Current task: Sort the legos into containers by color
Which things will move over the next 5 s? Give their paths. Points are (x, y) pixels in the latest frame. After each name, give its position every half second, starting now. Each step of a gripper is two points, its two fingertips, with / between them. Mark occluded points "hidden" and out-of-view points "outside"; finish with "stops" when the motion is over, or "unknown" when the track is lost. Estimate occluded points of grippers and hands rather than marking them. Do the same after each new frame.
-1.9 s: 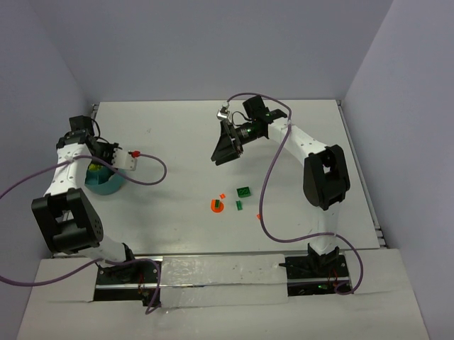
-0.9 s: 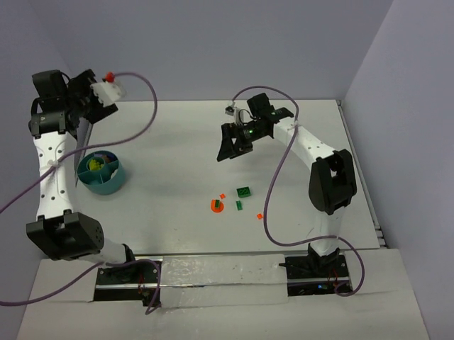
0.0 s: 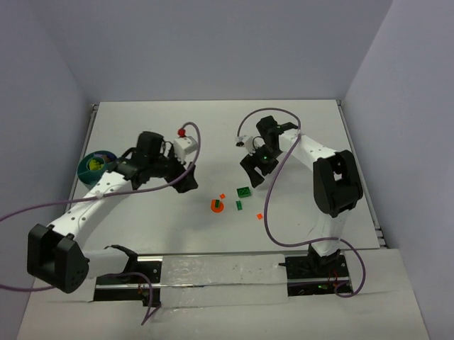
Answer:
orange round lego piece: (217, 206) (217, 206) (217, 206) (217, 206) (214, 196) (216, 188) (215, 181) (211, 171) (211, 168) stops
small green lego brick: (217, 203) (217, 203) (217, 203) (217, 203) hidden (214, 186) (211, 179) (207, 170) stops
robot's left gripper: (188, 174)/(198, 185) (209, 195)/(221, 201) (214, 199)/(222, 202) (215, 203)/(221, 205) (215, 200)/(217, 201) (213, 175)/(214, 176) (212, 180)/(213, 182) (207, 168)/(209, 169) stops
robot's right gripper: (254, 186)/(263, 175) (262, 181)/(274, 172) (261, 181)/(273, 173) (261, 181)/(273, 173) (258, 180)/(270, 173) (236, 163)/(239, 156) (224, 164)/(225, 161) (217, 161)/(220, 162) (211, 165)/(215, 167) (208, 168)/(211, 169) (211, 166)/(211, 166)

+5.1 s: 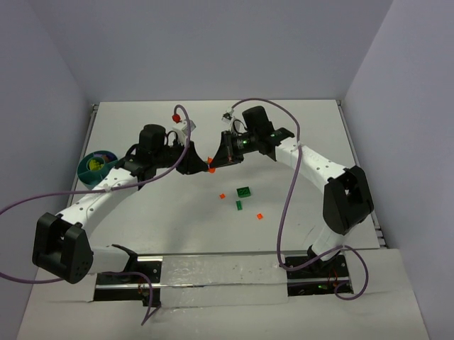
orange round lego piece: (211, 165) (209, 162) (227, 159) (218, 163) (215, 164) (214, 164) (216, 163) (223, 160) (217, 163) (215, 167) (216, 168)
small green lego brick: (207, 166) (204, 164) (222, 161) (213, 164) (210, 165) (209, 165) (211, 164) (218, 161) (212, 164) (210, 169) (211, 170)
robot's left gripper: (206, 166)/(208, 166) (203, 163)/(205, 164) (192, 158)/(193, 158) (206, 168)/(211, 171) (207, 166)/(212, 168) (210, 166)/(211, 167) (207, 164)/(208, 165) (202, 159)/(202, 159) (206, 163)/(213, 166) (211, 164)/(214, 166) (210, 165)/(213, 167)
robot's right gripper: (211, 166)/(211, 166) (211, 163)/(211, 163) (227, 161)/(227, 161) (217, 164)/(217, 164) (213, 166)/(213, 166) (213, 166)/(213, 166) (214, 163)/(214, 163) (222, 161)/(222, 161) (216, 164)/(216, 164) (214, 168)/(214, 168) (213, 169)/(213, 169)

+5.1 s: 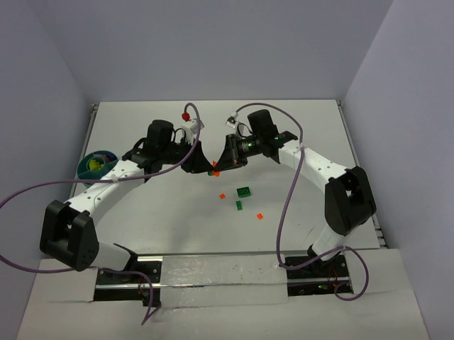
orange round lego piece: (216, 169) (216, 169) (218, 167) (232, 160) (227, 160) (219, 163) (218, 165) (217, 165) (215, 164) (223, 161) (240, 160)
small green lego brick: (211, 171) (211, 171) (212, 169) (227, 160) (221, 160) (214, 164) (212, 165) (212, 166) (211, 164) (207, 161) (197, 159)
robot's left gripper: (211, 167)/(214, 168) (211, 168)/(213, 169) (213, 165)/(214, 165) (207, 165)/(207, 165) (206, 168)/(212, 172) (210, 167)/(216, 171) (214, 170)/(215, 170) (213, 170)/(215, 171) (212, 169)/(213, 170) (212, 166)/(214, 167) (203, 163)/(204, 164)
robot's right gripper: (214, 170)/(214, 170) (216, 169)/(216, 169) (218, 167)/(218, 167) (228, 161)/(228, 161) (226, 160)/(226, 160) (218, 163)/(218, 163) (215, 165)/(215, 165) (217, 166)/(217, 166) (217, 164)/(217, 164) (218, 160)/(218, 160) (243, 163)/(243, 163)

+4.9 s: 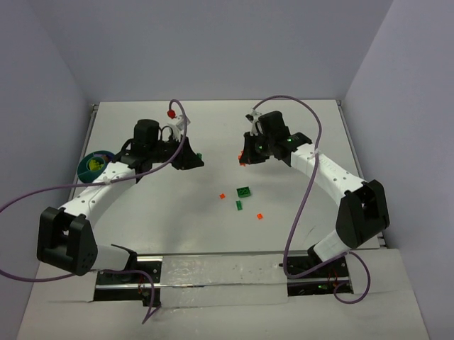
orange round lego piece: (243, 158) (235, 166) (227, 173) (222, 177) (224, 170) (225, 163) (225, 160) stops
small green lego brick: (199, 157) (191, 165) (146, 167) (104, 169) (96, 173) (89, 177) (86, 178) hidden hidden hidden hidden
robot's left gripper: (203, 163)/(204, 163) (197, 169)/(198, 170) (152, 174)/(154, 175) (103, 177)/(105, 177) (82, 181)/(84, 181) (85, 180)/(88, 180) (83, 180)/(85, 180) (72, 178)/(74, 178) (69, 164)/(71, 164) (76, 161)/(78, 161) (77, 167)/(82, 167)
robot's right gripper: (241, 161)/(241, 161) (236, 167)/(236, 167) (223, 175)/(223, 175) (222, 181)/(222, 181) (221, 175)/(221, 175) (226, 165)/(226, 165) (226, 162)/(226, 162) stops

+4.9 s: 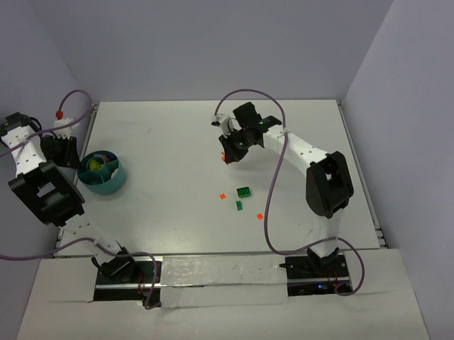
orange round lego piece: (225, 157) (226, 158) (249, 171) (219, 169) (204, 167) (202, 164) (198, 163) (178, 163) (142, 166) (111, 169) (104, 178)
robot's left gripper: (77, 167)/(82, 167) (74, 159)/(81, 160) (147, 136)/(154, 143) (191, 139)/(193, 149) (198, 145)/(199, 154) (198, 157)/(196, 165) (197, 159)/(197, 159) (188, 163)/(188, 163) (137, 167)/(137, 167) (110, 163)/(110, 163) (101, 177)/(101, 177)
robot's right gripper: (227, 161)/(227, 161) (228, 162)/(228, 162) (249, 174)/(249, 174) (222, 165)/(222, 165) (207, 169)/(207, 169) (205, 165)/(205, 165) (203, 165)/(203, 165) (200, 166)/(200, 153) (208, 162)/(210, 150) (210, 166)/(213, 155) (211, 168)/(215, 157)

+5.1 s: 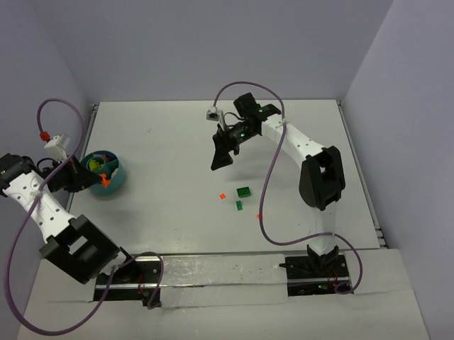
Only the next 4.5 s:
orange round lego piece: (104, 181) (94, 175) (88, 172) (93, 176) (92, 175) (98, 183) stops
robot's left gripper: (102, 176)/(102, 176) (89, 168)/(89, 168) (83, 168)/(83, 168) (89, 173)/(89, 173) (87, 171)/(87, 171) (85, 174)/(90, 169) (130, 115)/(139, 120) (223, 166)/(227, 176) (240, 183)/(243, 195) (240, 188)/(243, 200)
robot's right gripper: (211, 169)/(215, 158) (213, 175)/(217, 165) (213, 174)/(217, 164) (214, 177)/(218, 167) (214, 177)/(218, 167) (215, 177)/(219, 167) (240, 155)/(251, 148) (280, 160)/(297, 160) (294, 161)/(311, 162) (297, 159)/(314, 160)

